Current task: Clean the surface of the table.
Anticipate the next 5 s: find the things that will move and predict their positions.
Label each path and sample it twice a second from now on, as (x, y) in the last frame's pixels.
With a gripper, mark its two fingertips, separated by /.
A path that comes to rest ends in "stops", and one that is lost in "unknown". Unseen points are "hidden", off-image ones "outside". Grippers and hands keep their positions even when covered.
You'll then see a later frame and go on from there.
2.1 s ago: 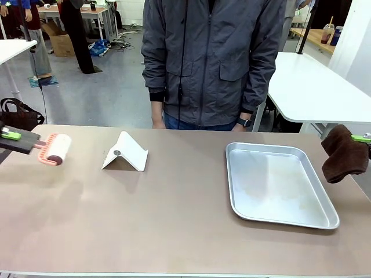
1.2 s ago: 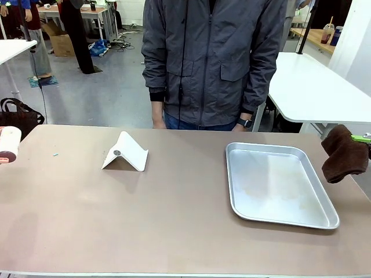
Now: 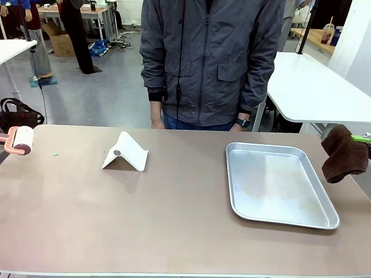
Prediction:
pink lint roller with black handle: (7, 140) (10, 138) (16, 139) (23, 141) (29, 141) (35, 140) (42, 139) (47, 136) (37, 125) (16, 142) (4, 171)
robot's left gripper: outside outside outside (3, 135)/(0, 140) (7, 136)/(5, 141) (13, 136)/(10, 141) (26, 134)/(23, 138) (32, 132)/(30, 136) (19, 116)/(18, 120) outside outside

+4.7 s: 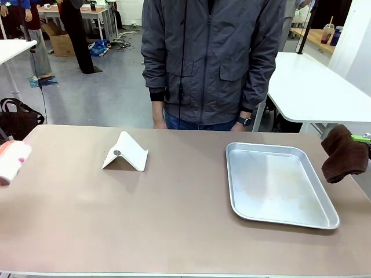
pink lint roller with black handle: (6, 159) (3, 180) (4, 177) (4, 177) (4, 177) (21, 144) (59, 114) (97, 114) (120, 125) (129, 133) (129, 134)
brown cloth: (344, 154) (344, 154) (344, 154) (344, 154) (343, 155) (301, 143) (247, 138) (209, 152) (199, 162) stops
robot's left gripper: outside outside outside outside outside outside (38, 98)/(36, 104) (87, 104)/(84, 109) (111, 111)/(106, 115) (122, 120)/(117, 123) (121, 121)/(116, 124)
robot's right gripper: (350, 143)/(352, 139) (351, 143)/(352, 139) (351, 143)/(352, 139) (351, 143)/(352, 139) (350, 143)/(351, 139) (309, 133)/(310, 129) (247, 122)/(247, 118) (203, 142)/(202, 139) (199, 150)/(198, 147) stops

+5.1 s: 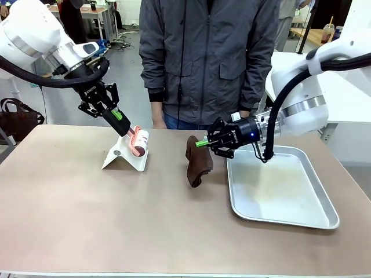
pink lint roller with black handle: (129, 133) (129, 136) (130, 140) (131, 144) (132, 147) (130, 147) stops
brown cloth: (199, 160) (186, 154) (188, 156) (189, 156) (190, 156) (192, 160) (195, 164) (198, 167) (202, 168) stops
robot's left gripper: (121, 121)/(116, 124) (122, 125)/(117, 127) (124, 128)/(119, 130) (123, 133)/(118, 135) (125, 134)/(120, 136) (131, 129)/(112, 137) (130, 129)/(111, 136) (114, 124)/(90, 133) (89, 120)/(65, 132) (47, 122)/(30, 141) (27, 133)/(22, 157)
robot's right gripper: (198, 150)/(197, 147) (185, 144)/(185, 141) (187, 145)/(187, 142) (189, 146)/(188, 143) (190, 145)/(189, 142) (194, 151)/(190, 135) (196, 157)/(191, 140) (205, 166)/(188, 147) (222, 155)/(198, 144) (232, 147)/(207, 130) (265, 170)/(259, 138)

